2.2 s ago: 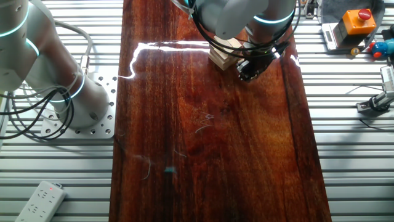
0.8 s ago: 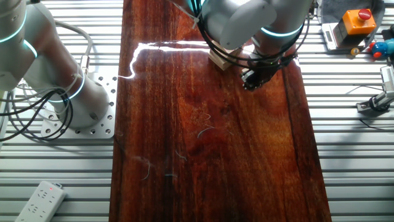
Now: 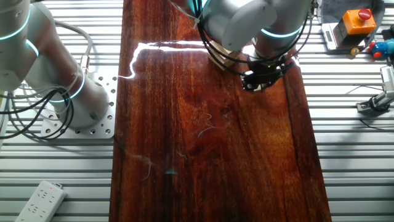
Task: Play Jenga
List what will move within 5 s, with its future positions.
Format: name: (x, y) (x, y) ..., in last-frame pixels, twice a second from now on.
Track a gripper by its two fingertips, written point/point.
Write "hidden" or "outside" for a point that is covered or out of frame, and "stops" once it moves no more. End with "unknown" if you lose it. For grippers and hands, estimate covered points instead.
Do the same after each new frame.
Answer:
light wooden Jenga block: (255, 80) (259, 83) (262, 85) stops
gripper: (253, 92)/(259, 90) (256, 94)/(263, 93) (259, 95)/(265, 94) (260, 95)/(267, 94) (260, 95)/(267, 94) (258, 95)/(269, 94) (257, 95)/(269, 94) (256, 92)/(268, 92) (259, 89)/(263, 90) (259, 86)/(262, 88) (259, 86)/(262, 88)

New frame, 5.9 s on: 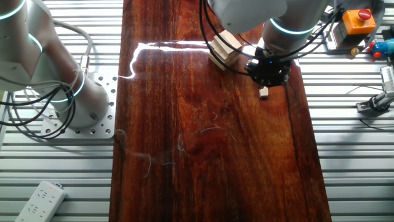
gripper: (258, 86)/(262, 88) (249, 79)/(249, 79) (233, 73)/(233, 73) (229, 71)/(229, 71) (229, 72)/(229, 72) (231, 74)/(231, 74) (233, 77)/(233, 77) (238, 81)/(238, 81) (243, 86)/(243, 86) (246, 88)/(246, 88) (247, 88)/(247, 88)

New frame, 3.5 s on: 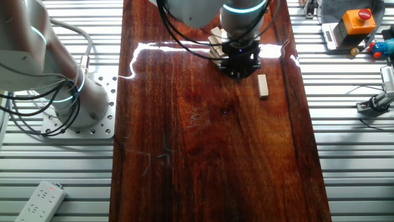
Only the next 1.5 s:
gripper: (238, 81)/(238, 81) (243, 86)/(243, 86) (246, 88)/(246, 88) (247, 88)/(247, 88)

